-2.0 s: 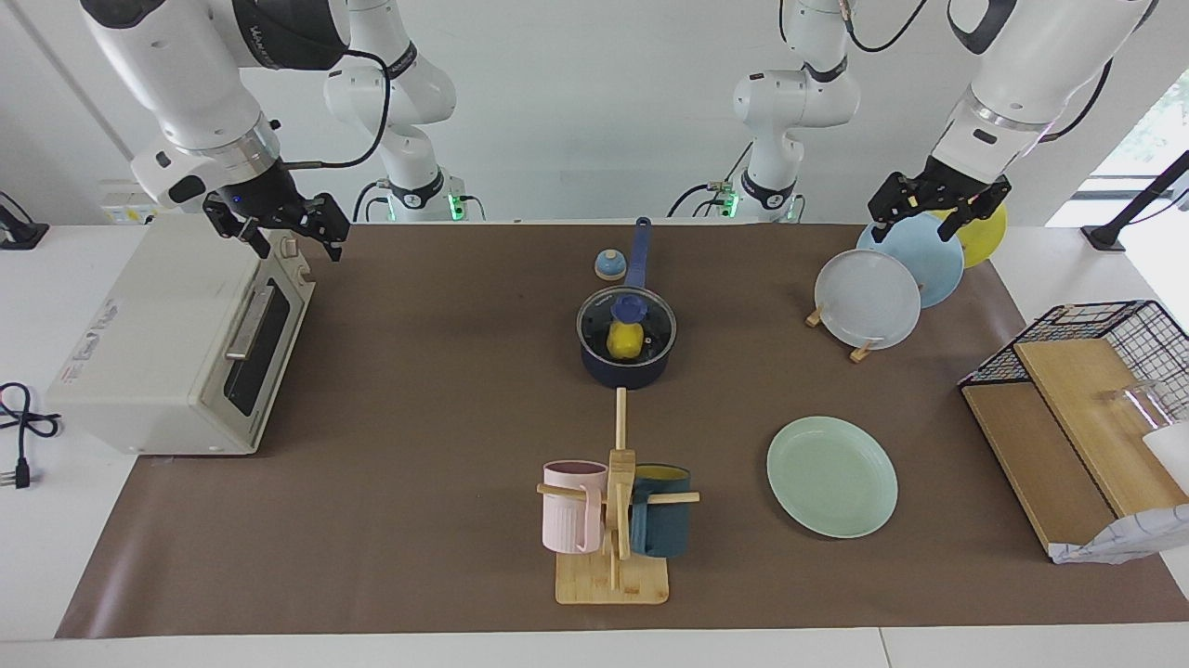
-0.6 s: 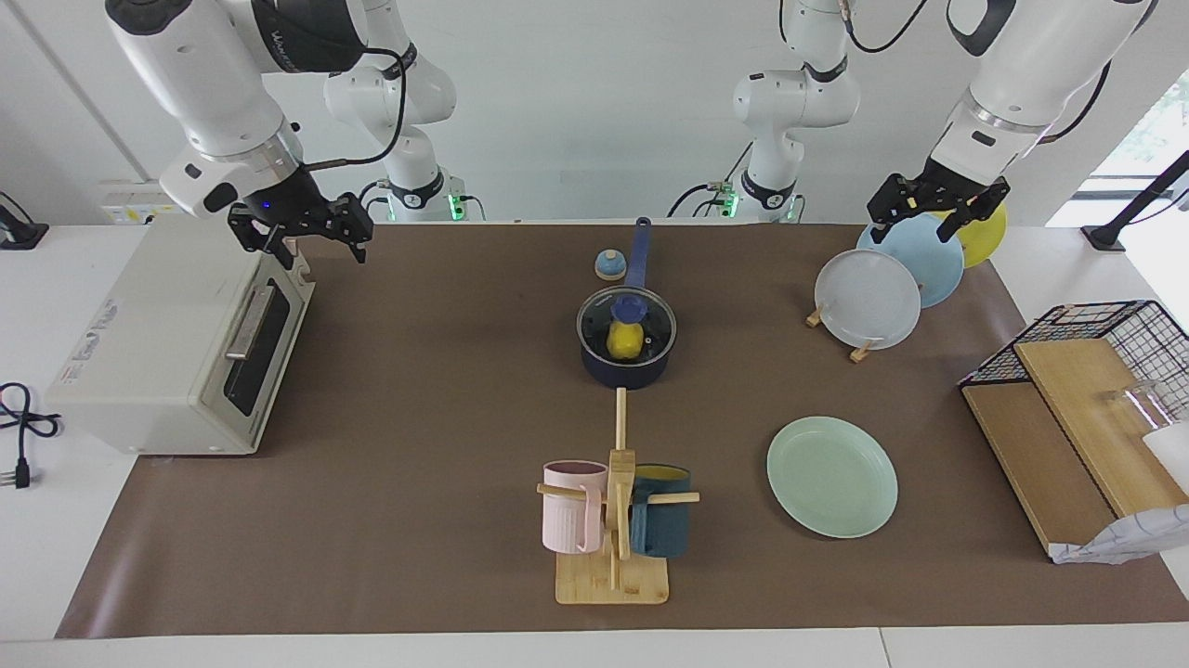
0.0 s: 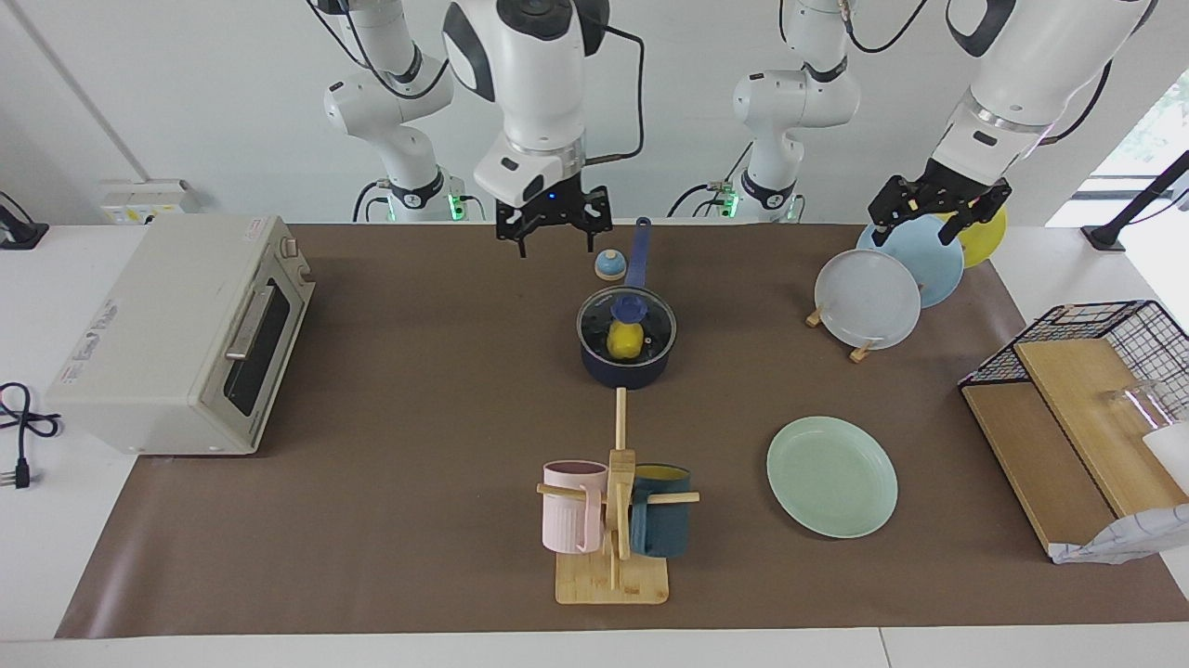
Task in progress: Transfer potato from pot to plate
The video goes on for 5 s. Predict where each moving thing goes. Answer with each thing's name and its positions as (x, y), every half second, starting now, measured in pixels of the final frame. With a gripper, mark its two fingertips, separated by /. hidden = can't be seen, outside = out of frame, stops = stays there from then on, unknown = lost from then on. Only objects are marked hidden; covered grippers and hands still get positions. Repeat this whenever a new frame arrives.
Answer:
glass lid with blue knob: (626, 325) (626, 325) (626, 325) (626, 325) (626, 325) (623, 322) (524, 352) (395, 387) (383, 379) stops
robot's left gripper: (884, 241)/(945, 240) (884, 241)/(945, 240) (884, 242)/(946, 241) (885, 243)/(946, 241) (885, 243)/(946, 241) (884, 243)/(946, 241) (864, 244)/(927, 244) (756, 243)/(815, 241) (646, 269)/(700, 268) (607, 320)/(656, 318) (604, 329)/(652, 326)
robot's right gripper: (545, 256)/(606, 252) (598, 289)/(653, 283) (602, 312)/(653, 305) (603, 319)/(653, 311) (609, 321)/(647, 315) (610, 317)/(645, 312) (518, 338)/(557, 329) (369, 386)/(408, 373) (364, 379)/(399, 367) (361, 376)/(407, 360) (326, 344)/(385, 327)

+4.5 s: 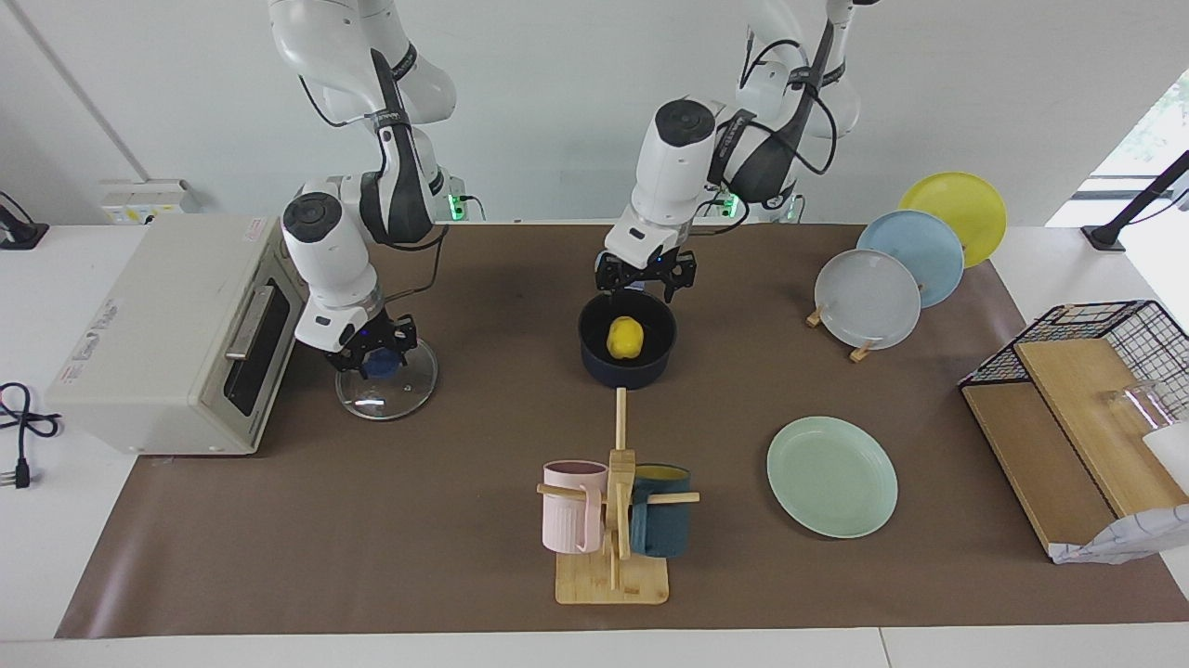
yellow potato: (626, 338) (626, 338) (626, 338) (626, 338) (628, 341) (635, 334) (733, 322) (841, 388) (843, 464) stops
robot's left gripper: (607, 319)/(656, 317) (605, 328)/(653, 326) (600, 335)/(647, 334) (602, 340)/(643, 339) (609, 345)/(642, 343) (637, 322)/(673, 318) (787, 340)/(826, 335) (842, 429)/(878, 425) (828, 462)/(864, 459) (822, 462)/(858, 461) (835, 453)/(889, 450)
robot's right gripper: (363, 376)/(406, 361) (329, 348)/(388, 332) (291, 267)/(360, 261) (284, 265)/(352, 261) (280, 264)/(348, 261) (269, 263)/(338, 262) (246, 263)/(315, 264) stops

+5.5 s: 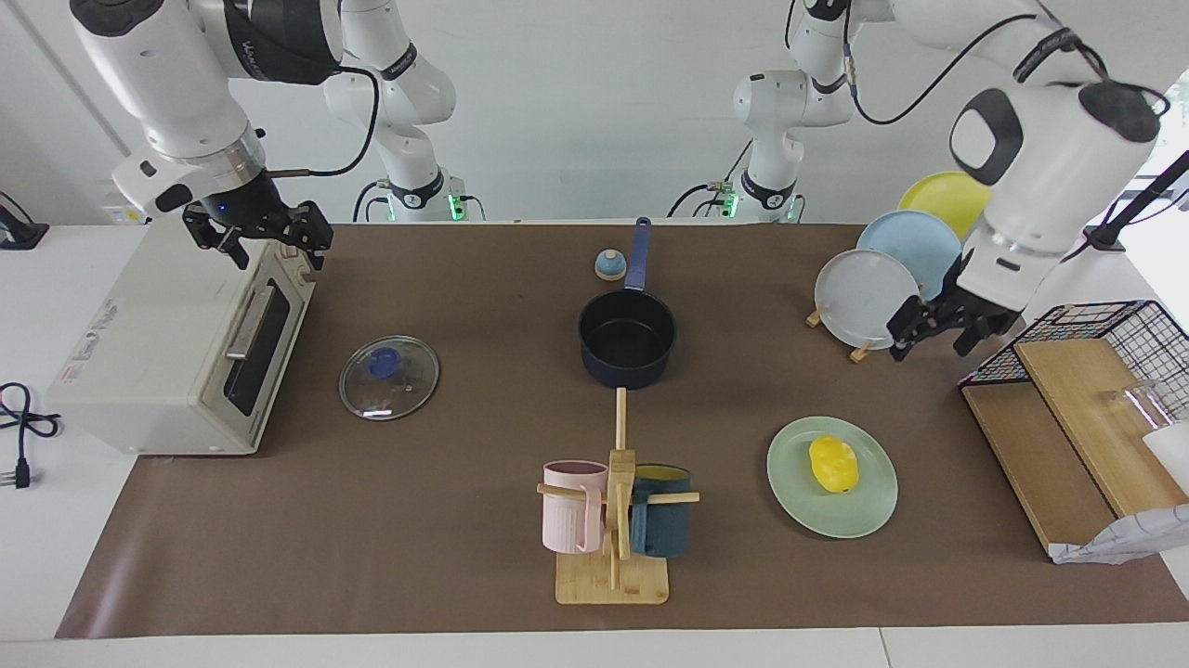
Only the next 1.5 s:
robot's left gripper: (915, 322)/(974, 317) (896, 241)/(955, 237) (893, 246)/(954, 243) (889, 249)/(949, 246)

